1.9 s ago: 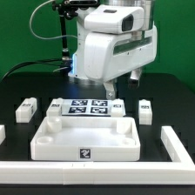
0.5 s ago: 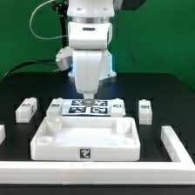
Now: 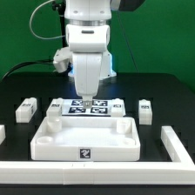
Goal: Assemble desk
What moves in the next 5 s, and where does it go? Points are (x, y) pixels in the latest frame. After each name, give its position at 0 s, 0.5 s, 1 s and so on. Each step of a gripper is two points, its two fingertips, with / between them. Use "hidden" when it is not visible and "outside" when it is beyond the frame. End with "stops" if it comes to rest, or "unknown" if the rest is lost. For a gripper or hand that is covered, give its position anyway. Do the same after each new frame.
white square tabletop: (86, 138) (86, 138) (86, 138) (87, 139) (88, 139) (98, 141) (115, 146) (117, 147) stops
gripper: (87, 105)/(87, 93) (88, 123)/(87, 111) (88, 131)/(88, 119) (88, 126)/(88, 123) (87, 125)/(87, 124) (91, 126)/(91, 125) (113, 133)/(113, 132) (113, 134)/(113, 133) (113, 139)/(113, 129) (113, 140)/(112, 128) (115, 132)/(116, 121)

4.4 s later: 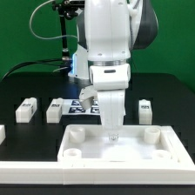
gripper: (113, 140)/(112, 128) (114, 137)/(114, 125) (121, 118)/(130, 109) (126, 118)/(143, 111) (134, 110)/(161, 105) (133, 109)/(163, 105) (134, 105)/(163, 103) (135, 101)/(163, 101) (136, 104)/(164, 104) (138, 113)/(165, 113) (138, 116)/(164, 116)

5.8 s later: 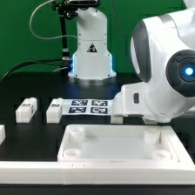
white table leg: (147, 112) (151, 103) (155, 95) (159, 89) (162, 87) (165, 85) (169, 89) (172, 104) (170, 111) (169, 119) (168, 127)
gripper: (146, 116)/(157, 116) (147, 96)/(160, 95) (151, 82)/(165, 82) (153, 71)/(168, 69) (160, 61)/(176, 59) (157, 53)/(175, 51) (159, 59)/(176, 58) (164, 73)/(180, 72) (163, 84)/(179, 83) (162, 92)/(177, 90) (162, 99)/(177, 97)

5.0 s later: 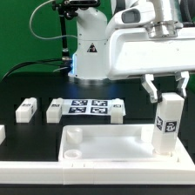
gripper: (162, 99)/(177, 97) (162, 102)/(177, 100) (154, 103)/(185, 100) (152, 103)/(187, 100) (153, 102)/(189, 98) (155, 109)/(189, 102) (158, 110)/(186, 104) (161, 108)/(179, 107) (162, 107)/(179, 110) (167, 107)/(182, 112) (157, 109)/(191, 114)

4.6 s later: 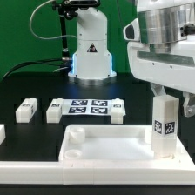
gripper: (168, 107)/(183, 112) (156, 109)/(192, 111) (147, 111)/(186, 108) (152, 114)/(187, 107) (158, 112)/(176, 111) (162, 110)/(178, 112) (175, 109)/(183, 114) (170, 108)/(190, 116) (154, 109)/(189, 111) (153, 112)/(193, 109) (159, 113)/(188, 110)

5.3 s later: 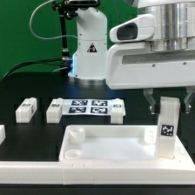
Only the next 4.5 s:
gripper: (161, 112)/(180, 112) (159, 111)/(175, 114) (162, 110)/(169, 115) (153, 111)/(185, 116) (149, 113)/(188, 114) (152, 115)/(191, 113) (160, 114)/(178, 114) (160, 113)/(174, 116) (165, 112)/(170, 117) (170, 112)/(171, 118)

